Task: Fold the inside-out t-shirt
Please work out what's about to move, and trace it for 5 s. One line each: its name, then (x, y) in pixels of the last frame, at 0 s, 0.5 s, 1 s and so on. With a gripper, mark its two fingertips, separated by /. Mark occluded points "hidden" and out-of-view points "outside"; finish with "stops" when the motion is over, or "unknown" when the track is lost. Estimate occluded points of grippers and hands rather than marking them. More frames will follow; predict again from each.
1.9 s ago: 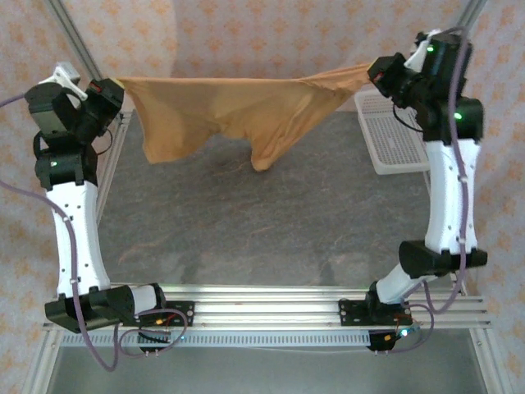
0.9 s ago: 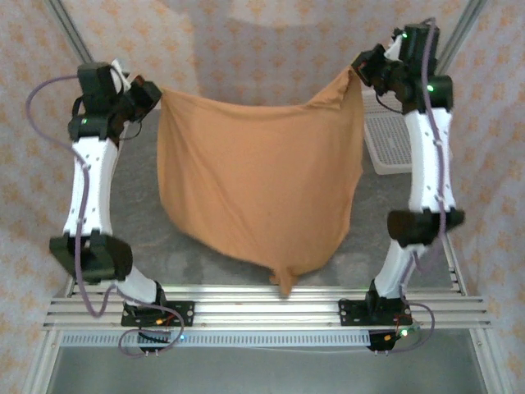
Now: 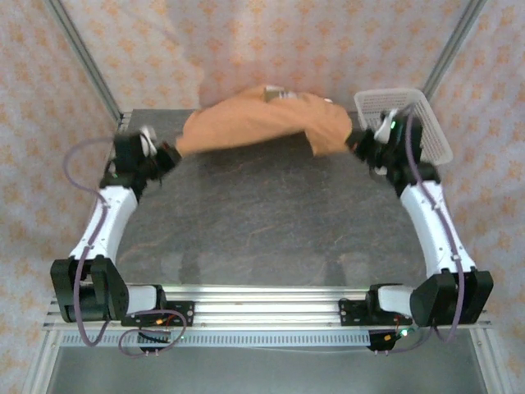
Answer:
orange t-shirt: (267, 121) (270, 188) (270, 192) (270, 193) (270, 193) (270, 194) (270, 194) (270, 194) (276, 190) stops
robot's left gripper: (179, 153)/(179, 153) (192, 216)/(192, 215) (183, 230)/(189, 225) (168, 187)/(181, 179) (197, 144)/(208, 143) (198, 148)/(208, 150) (197, 150)/(201, 151) (196, 149)/(197, 149) (178, 145)/(178, 145) (202, 134)/(210, 133) (201, 135)/(211, 140)
robot's right gripper: (347, 137)/(347, 137) (339, 214)/(339, 214) (339, 226)/(342, 230) (345, 195)/(355, 210) (303, 159)/(313, 168) (282, 153)/(293, 161) (278, 160)/(288, 167) (279, 162)/(289, 168) (290, 160)/(299, 167) stops

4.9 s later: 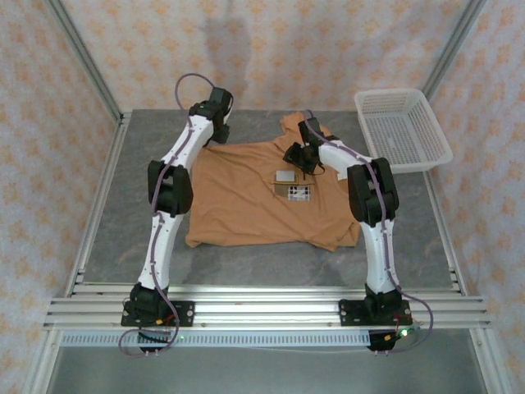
orange t-shirt: (277, 189) (277, 189) (277, 189) (275, 188) (270, 185) (267, 183) (267, 183) (267, 183) (267, 183) (268, 186) (268, 188)
robot's left gripper: (208, 133)/(217, 136) (195, 139)/(205, 143) (198, 144)/(204, 147) (197, 142)/(198, 142) (180, 133)/(181, 132) (172, 131)/(183, 119) (168, 209)/(183, 196) (174, 237)/(186, 222) (177, 216)/(178, 215) (183, 242)/(188, 239) (188, 185)/(198, 179)
robot's right gripper: (287, 161)/(297, 166) (287, 161)/(296, 166) (288, 162)/(296, 166) (291, 165)/(295, 167) (292, 166)/(295, 167) (289, 164)/(294, 167) (293, 186)/(303, 190) (289, 212)/(300, 215) (294, 220)/(306, 223) (301, 219)/(313, 223) (302, 199)/(317, 205)

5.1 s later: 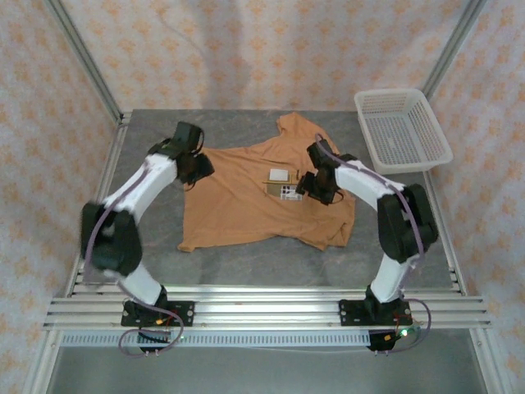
orange t-shirt: (268, 188) (264, 182) (259, 170) (258, 167) (258, 167) (258, 167) (267, 176) stops
robot's left gripper: (197, 176)/(207, 171) (199, 158)/(206, 154) (187, 146)/(195, 140) (198, 175)/(208, 169) (197, 197)/(207, 192) (192, 196)/(202, 191) (190, 196)/(200, 190) (192, 191)/(203, 185) (190, 199)/(201, 194) (166, 194)/(192, 182) (169, 206)/(194, 192)
robot's right gripper: (302, 193)/(317, 199) (293, 163)/(306, 169) (289, 144)/(302, 150) (323, 179)/(334, 184) (322, 185)/(334, 191) (331, 190)/(331, 190) (328, 246)/(336, 252) (322, 221)/(331, 229) (326, 192)/(334, 198) (323, 188)/(335, 195) (291, 220)/(302, 223)

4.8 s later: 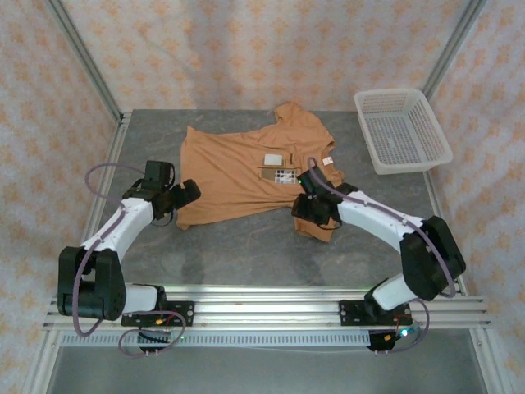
orange t-shirt: (266, 172) (266, 172) (267, 176) (267, 176) (267, 179) (269, 197) (268, 197) (263, 194) stops
robot's left gripper: (169, 206)/(194, 192) (169, 206)/(193, 192) (168, 207)/(193, 193) (176, 211)/(193, 200) (193, 226)/(209, 216) (184, 222)/(202, 211) (198, 172)/(214, 164) (182, 181)/(197, 171) (171, 176)/(187, 166) (159, 237)/(172, 227) (161, 238)/(171, 228)
robot's right gripper: (299, 210)/(309, 214) (289, 224)/(300, 226) (302, 245)/(314, 249) (295, 209)/(307, 214) (309, 225)/(320, 230) (318, 217)/(331, 224) (298, 153)/(307, 159) (305, 136)/(313, 143) (305, 139)/(315, 146) (308, 214)/(320, 219) (319, 238)/(330, 243)

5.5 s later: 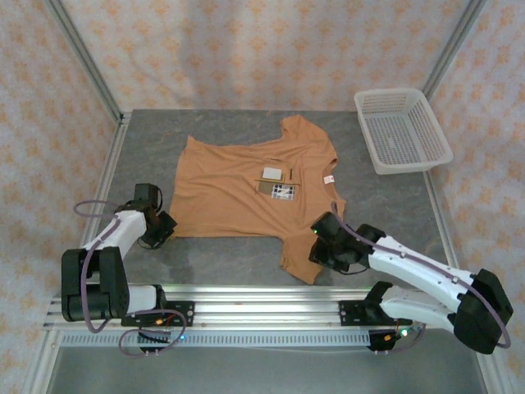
orange t-shirt: (263, 194) (262, 192) (261, 185) (256, 159) (244, 145) (245, 175) (254, 207) (258, 215) stops
robot's left gripper: (167, 235)/(168, 234) (166, 229)/(166, 229) (157, 204)/(158, 203) (140, 128)/(140, 128) (117, 104)/(117, 104) (64, 111)/(64, 111) (154, 125)/(155, 125) (156, 136)/(173, 125) (197, 185)/(212, 176) stops
robot's right gripper: (315, 257)/(325, 260) (304, 268)/(314, 272) (315, 228)/(315, 228) (341, 125)/(341, 125) (370, 94)/(370, 94) (424, 98)/(424, 98) (343, 97)/(343, 97) (313, 114)/(329, 120) (313, 173)/(326, 179) (306, 154)/(316, 160) (303, 162)/(313, 167)

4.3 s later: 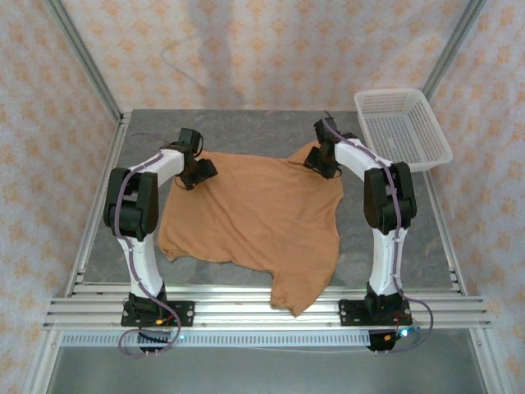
orange t-shirt: (259, 217) (259, 217) (259, 217) (260, 215) (261, 214) (263, 205) (269, 176) stops
robot's left gripper: (196, 183)/(212, 175) (194, 182)/(209, 174) (195, 182)/(209, 175) (194, 179)/(208, 171) (194, 182)/(209, 174) (197, 190)/(211, 183) (200, 162)/(213, 156) (179, 204)/(187, 198) (180, 219)/(188, 210) (186, 216)/(187, 215) (181, 196)/(181, 195)
robot's right gripper: (309, 167)/(320, 173) (303, 160)/(313, 165) (305, 161)/(310, 164) (306, 136)/(306, 136) (296, 142)/(310, 148) (309, 175)/(322, 182) (316, 134)/(326, 142) (304, 157)/(317, 165) (301, 190)/(315, 197) (300, 188)/(314, 195) (309, 200)/(322, 207)

